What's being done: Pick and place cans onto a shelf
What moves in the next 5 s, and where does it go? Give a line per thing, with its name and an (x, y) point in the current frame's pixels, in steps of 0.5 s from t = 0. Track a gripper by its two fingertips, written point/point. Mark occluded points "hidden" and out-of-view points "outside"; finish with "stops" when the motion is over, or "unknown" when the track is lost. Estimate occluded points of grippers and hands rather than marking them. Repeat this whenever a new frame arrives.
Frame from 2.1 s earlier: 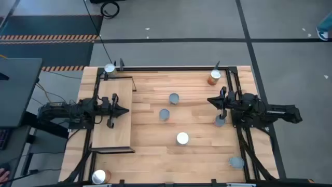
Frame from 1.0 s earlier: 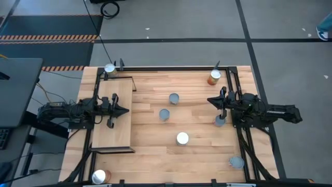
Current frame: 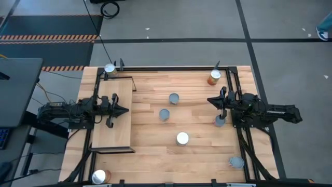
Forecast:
orange-labelled can with grey lid: (164, 115) (164, 115) (164, 115) (164, 115) hidden hidden hidden hidden (164, 112) (164, 110) (146, 101)
robot's left gripper: (129, 110)/(129, 110) (131, 94)/(131, 95) (157, 88)/(157, 88) (167, 99)/(168, 104) (166, 104)/(170, 115) (163, 107)/(169, 117) (162, 107)/(167, 117) (160, 108)/(169, 115) (158, 109)/(168, 112) (160, 107)/(167, 111) (154, 97)/(158, 106)

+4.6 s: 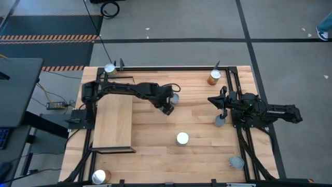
orange-labelled can with grey lid: (163, 110) (141, 99) (119, 89) (108, 86) stops
robot's left gripper: (161, 105)/(168, 111) (149, 96)/(152, 105) (115, 82)/(117, 93) (106, 83)/(108, 93) (106, 84)/(108, 95) (105, 85)/(107, 95) (104, 85)/(107, 94) (104, 85)/(107, 94) (106, 85)/(109, 95) (106, 85)/(107, 95) (105, 81)/(107, 94)

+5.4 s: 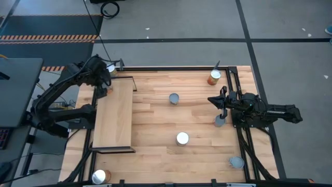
robot's left gripper: (103, 77)/(106, 89) (105, 74)/(112, 85) (135, 76)/(137, 88) (154, 87)/(158, 98) (169, 89)/(174, 102) (173, 88)/(178, 99) (174, 90)/(175, 102) (173, 90)/(175, 101) (174, 92)/(175, 103) (175, 93)/(176, 104) (174, 95)/(175, 104)

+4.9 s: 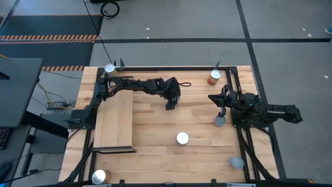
can with grey lid: (174, 99) (152, 94) (130, 89) (127, 87) (124, 85) (122, 84) (122, 84) hidden hidden (122, 84) (122, 84)
robot's left gripper: (176, 95)/(176, 104) (164, 88)/(166, 97) (130, 82)/(134, 91) (123, 79)/(128, 87) (121, 77)/(127, 86) (123, 76)/(129, 86) (123, 69)/(130, 78) (141, 81)/(145, 91) (163, 103)/(164, 114) (170, 112)/(170, 123) (166, 120)/(165, 129)
robot's right gripper: (208, 96)/(208, 96) (208, 96)/(208, 95) (208, 96)/(208, 95) (208, 95)/(208, 95) (208, 95)/(209, 95) (208, 95)/(209, 95) (208, 95)/(209, 95) (208, 95)/(209, 95) (209, 95)/(209, 94) (215, 89)/(215, 89) (199, 106)/(199, 106)

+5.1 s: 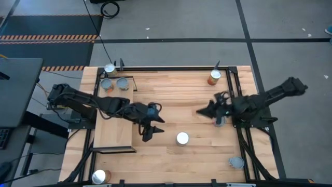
can with shiny silver lid: (182, 139) (182, 139) (182, 139) (173, 120) (171, 114) (163, 117) stops
robot's left gripper: (164, 123)/(164, 131) (158, 133)/(157, 140) (152, 142)/(150, 149) (156, 135)/(155, 142) (157, 115)/(158, 121) (153, 113)/(155, 121) (158, 109)/(158, 121) (159, 109)/(160, 120) (158, 108)/(159, 119) (158, 107)/(163, 118) (162, 106)/(165, 118)
robot's right gripper: (195, 114)/(195, 114) (189, 154)/(189, 153) (183, 147)/(183, 147) (174, 126)/(174, 125) (178, 114)/(178, 114) (172, 117)/(172, 113) (182, 118)/(185, 107) stops

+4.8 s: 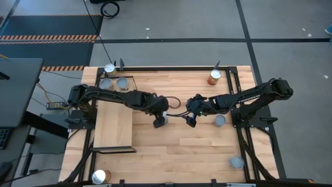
can with shiny silver lid: (163, 117) hidden hidden hidden hidden (150, 113) (128, 107) (108, 103) (106, 100) (106, 101) (106, 102)
robot's left gripper: (161, 107)/(164, 119) (162, 105)/(167, 116) (162, 108)/(167, 120) (162, 111)/(167, 121) (162, 111)/(165, 121) (155, 106)/(156, 118) (123, 94)/(122, 107) (105, 95)/(105, 108) (104, 92)/(104, 105) (103, 92)/(104, 105) (104, 95)/(104, 108)
robot's right gripper: (182, 117)/(187, 106) (182, 117)/(187, 106) (182, 117)/(187, 106) (182, 117)/(187, 106) (182, 117)/(187, 106) (182, 117)/(186, 106) (174, 112)/(180, 104) (170, 103)/(177, 97) (171, 100)/(178, 95) (171, 99)/(178, 94) (171, 97)/(178, 93)

